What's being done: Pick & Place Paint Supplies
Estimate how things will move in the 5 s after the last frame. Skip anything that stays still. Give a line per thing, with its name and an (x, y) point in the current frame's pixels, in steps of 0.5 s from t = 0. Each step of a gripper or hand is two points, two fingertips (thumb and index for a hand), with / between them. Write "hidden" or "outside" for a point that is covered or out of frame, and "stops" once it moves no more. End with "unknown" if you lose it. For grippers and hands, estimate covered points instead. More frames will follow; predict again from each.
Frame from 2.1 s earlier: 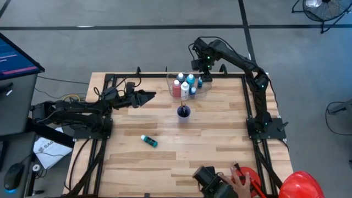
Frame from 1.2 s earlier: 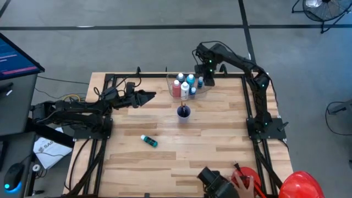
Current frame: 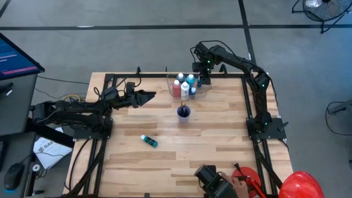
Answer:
human hand: (221, 173)/(233, 178) (221, 176)/(233, 178) (219, 176)/(231, 178) (216, 176)/(228, 177) (214, 177)/(227, 178) (213, 178)/(226, 178) (212, 178)/(224, 178) (210, 179)/(219, 176) (209, 180)/(212, 174) (210, 180)/(211, 172) (213, 180)/(211, 170)
robot's right gripper: (200, 81)/(200, 75) (201, 81)/(200, 75) (198, 81)/(198, 77) (197, 78)/(196, 74) (195, 79)/(195, 75) (195, 79)/(195, 75) (193, 79)/(193, 75) (193, 79)/(193, 75) (193, 80)/(193, 74) (194, 80)/(193, 74) (194, 76)/(194, 69)

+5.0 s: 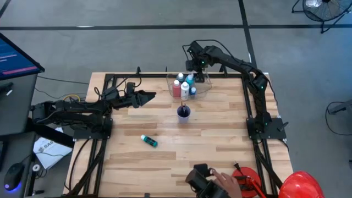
robot's left gripper: (157, 93)/(155, 95) (156, 93)/(155, 95) (157, 94)/(155, 97) (158, 97)/(155, 99) (158, 125)/(154, 126) (153, 144)/(150, 147) (145, 153)/(143, 159) (141, 139)/(140, 147) (136, 138)/(136, 147) stops
robot's right gripper: (194, 76)/(194, 69) (194, 64)/(195, 56) (182, 60)/(186, 53) (174, 99)/(175, 90) (177, 128)/(176, 118) (167, 137)/(167, 129) (158, 139)/(161, 134) (152, 149)/(154, 142) (149, 144)/(153, 136) (151, 149)/(155, 142) (151, 146)/(155, 139)

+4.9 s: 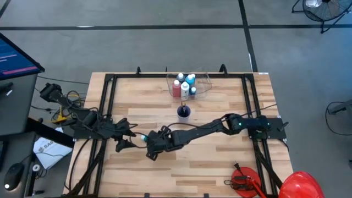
teal paint bottle: (150, 141) (150, 141) (150, 140) (150, 139) (149, 139) (149, 140) (149, 139) (150, 139) (148, 141) (144, 130) (137, 113)
robot's left gripper: (136, 137)/(136, 146) (136, 137)/(136, 146) (136, 136)/(136, 146) (136, 137)/(136, 146) (136, 136)/(137, 146) (136, 136)/(137, 145) (136, 136)/(137, 145) (136, 136)/(137, 145) (133, 145)/(132, 153) (137, 135)/(138, 143) (141, 130)/(138, 138)
robot's right gripper: (150, 145)/(154, 138) (153, 148)/(157, 141) (151, 146)/(155, 139) (151, 143)/(155, 137) (154, 142)/(159, 136) (153, 142)/(157, 135) (152, 141)/(155, 135) (154, 141)/(156, 138) (151, 145)/(154, 141) (148, 135)/(150, 131) (141, 117)/(144, 114)

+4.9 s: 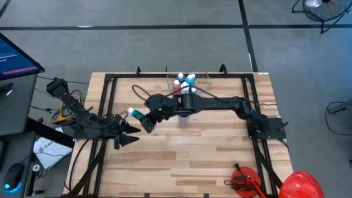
teal paint bottle: (137, 115) (135, 106) (133, 101) (132, 104) (133, 107) (134, 109) (139, 121) (145, 143) (149, 157) stops
robot's left gripper: (140, 131)/(140, 139) (132, 107)/(127, 114) (134, 99)/(128, 108) (141, 100)/(136, 109) (140, 100)/(136, 108) (140, 104)/(138, 107) (144, 117)/(142, 120) (149, 142)/(147, 145) (153, 156)/(152, 159) stops
robot's right gripper: (141, 121)/(144, 118) (139, 105)/(141, 102) (136, 112)/(138, 109) (136, 112)/(139, 109) (137, 115)/(139, 112) (139, 117)/(142, 113) (149, 126)/(150, 121) (156, 123)/(157, 119) (160, 139)/(161, 134) (156, 155)/(157, 150) (148, 154)/(149, 149)

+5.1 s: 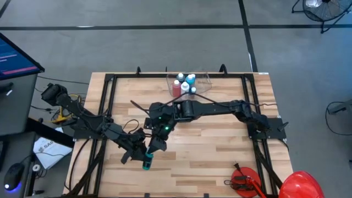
teal paint bottle: (148, 159) (149, 158) (150, 157) (150, 157) (156, 155) (163, 147) (173, 120) (186, 88) (199, 71) hidden hidden
robot's left gripper: (153, 158)/(151, 160) (154, 156)/(152, 158) (155, 154)/(153, 157) (155, 154)/(153, 157) (155, 153)/(153, 158) (154, 151)/(152, 159) (154, 151)/(153, 158) (154, 150)/(152, 159) (157, 143)/(157, 150) (159, 137)/(159, 144) (160, 134)/(161, 140)
robot's right gripper: (148, 154)/(149, 149) (148, 155)/(149, 149) (149, 154)/(149, 150) (150, 153)/(150, 150) (153, 155)/(154, 152) (162, 144)/(163, 142) (169, 118)/(170, 116) (186, 84)/(189, 82) (201, 64)/(204, 62) (200, 59)/(203, 56) (199, 69)/(201, 66)

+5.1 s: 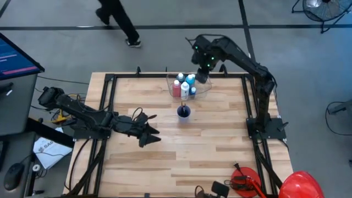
robot's left gripper: (160, 133)/(161, 140) (160, 130)/(162, 136) (161, 127)/(163, 133) stops
robot's right gripper: (200, 74)/(202, 71) (201, 78)/(203, 75) (197, 82)/(199, 79) (195, 81)/(197, 78) (197, 84)/(199, 81) (195, 82)/(197, 80) (196, 84)/(198, 81) (196, 83)/(197, 80) (194, 83)/(196, 81) (194, 85)/(196, 83) (195, 88)/(197, 84)

